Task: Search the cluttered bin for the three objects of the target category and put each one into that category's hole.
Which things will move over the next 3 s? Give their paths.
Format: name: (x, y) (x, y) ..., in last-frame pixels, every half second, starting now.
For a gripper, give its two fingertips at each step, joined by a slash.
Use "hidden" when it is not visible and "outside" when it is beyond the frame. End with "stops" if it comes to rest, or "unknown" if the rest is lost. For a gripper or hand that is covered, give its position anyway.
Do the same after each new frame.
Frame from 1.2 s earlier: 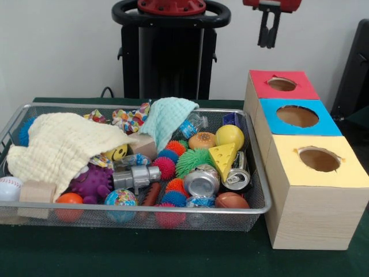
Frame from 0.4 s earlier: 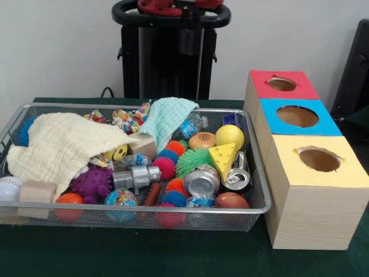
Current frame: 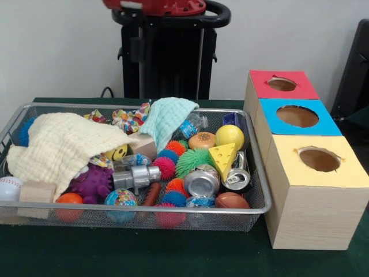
gripper: (118, 66)/(118, 66) (90, 88)/(82, 86) (99, 96)/(76, 94) (102, 106)/(78, 103) (96, 115)/(73, 113) (86, 117)/(63, 114) (75, 126)/(53, 123)

